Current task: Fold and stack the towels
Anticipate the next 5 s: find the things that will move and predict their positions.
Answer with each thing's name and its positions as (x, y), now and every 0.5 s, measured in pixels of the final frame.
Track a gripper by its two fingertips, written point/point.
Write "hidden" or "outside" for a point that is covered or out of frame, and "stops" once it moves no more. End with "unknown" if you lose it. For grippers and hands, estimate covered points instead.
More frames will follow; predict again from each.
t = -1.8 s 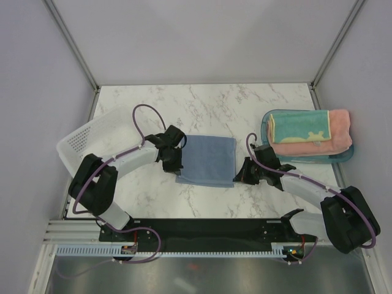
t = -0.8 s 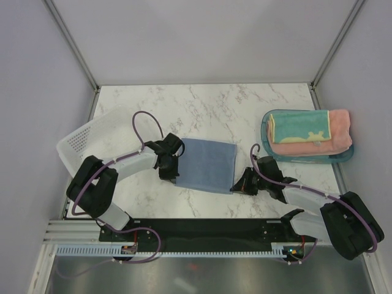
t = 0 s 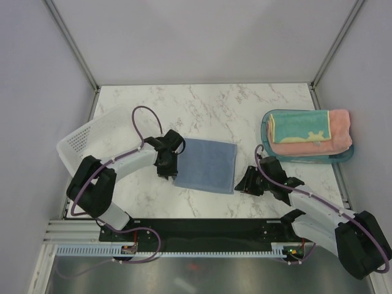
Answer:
robot's left gripper: (169, 178)/(174, 178) (196, 163)/(200, 163) (197, 185)/(202, 185) (200, 183)/(206, 182) (184, 151)/(190, 150) (186, 151)/(191, 150) (183, 137)/(189, 139) (181, 142)/(186, 144) (179, 141)/(184, 143) (179, 141)/(183, 143) (183, 143)/(183, 143)
robot's right gripper: (235, 189)/(240, 190) (230, 148)/(230, 148) (235, 157)/(235, 157) (234, 151)/(234, 151) (230, 147)/(230, 147) (230, 147)/(231, 147) (227, 135)/(234, 132) (232, 144)/(237, 141) (230, 146)/(234, 144) (230, 144)/(234, 143) (232, 143)/(232, 143)

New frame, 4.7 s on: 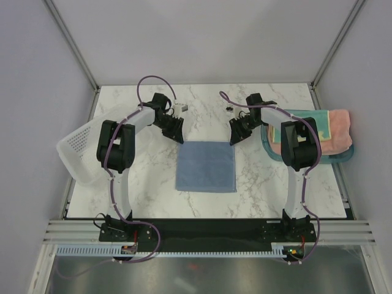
robot's left gripper: (181, 142)/(183, 143) (183, 140)/(183, 140) (181, 140)/(181, 140) (181, 154)/(181, 154) (181, 166)/(181, 166) (180, 171)/(180, 171) (179, 177)/(182, 178) (177, 164)/(183, 166) (176, 170)/(182, 171) (184, 158)/(190, 159) (180, 157)/(187, 157)
robot's right gripper: (231, 144)/(233, 143) (232, 139)/(232, 139) (235, 137)/(235, 137) (239, 149)/(239, 149) (239, 166)/(239, 166) (236, 173)/(236, 173) (237, 175)/(238, 175) (233, 166)/(238, 166) (234, 175)/(238, 175) (228, 174)/(230, 174) (232, 180)/(235, 180)

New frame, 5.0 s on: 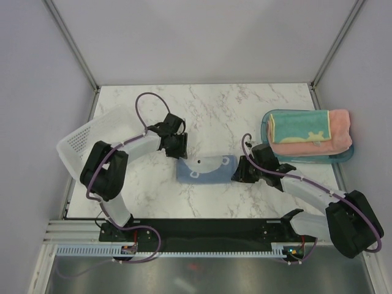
blue towel with bear print: (206, 170) (207, 170) (208, 170) (208, 170) (208, 170) (208, 170) (208, 172) (217, 164) (239, 149) (265, 134) (288, 125)
robot's left gripper: (180, 157)/(187, 157) (184, 168)/(191, 169) (179, 183)/(186, 183) (181, 161)/(189, 161) (179, 169)/(187, 168) (179, 170)/(187, 169) (179, 170)/(187, 169) (166, 138)/(179, 136) (159, 151)/(171, 150) (156, 153)/(168, 153) (155, 153)/(168, 154)
robot's right gripper: (232, 178)/(235, 178) (228, 160)/(232, 160) (231, 163)/(235, 163) (228, 157)/(240, 156) (228, 167)/(239, 167) (226, 167)/(233, 167) (229, 170)/(229, 170) (237, 159)/(237, 159) (256, 133)/(256, 133) (289, 127)/(289, 127) (314, 121)/(314, 121)

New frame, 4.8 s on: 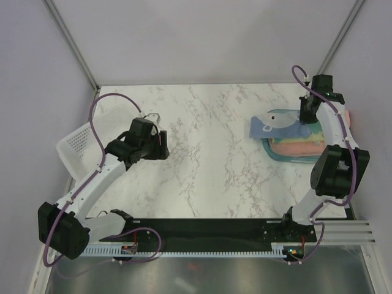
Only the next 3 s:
blue towel with bear print: (279, 126) (294, 125) (301, 126) stops
robot's left gripper: (155, 153)/(168, 153) (156, 154)/(169, 154) (156, 154)/(169, 154) (161, 143)/(174, 144) (158, 129)/(175, 134) (157, 136)/(174, 144) (156, 137)/(172, 145)
robot's right gripper: (305, 123)/(305, 123) (321, 122)/(321, 122) (321, 118)/(331, 119) (302, 98)/(325, 102) (257, 125)/(273, 130) (261, 130)/(277, 133) (260, 128)/(277, 131)

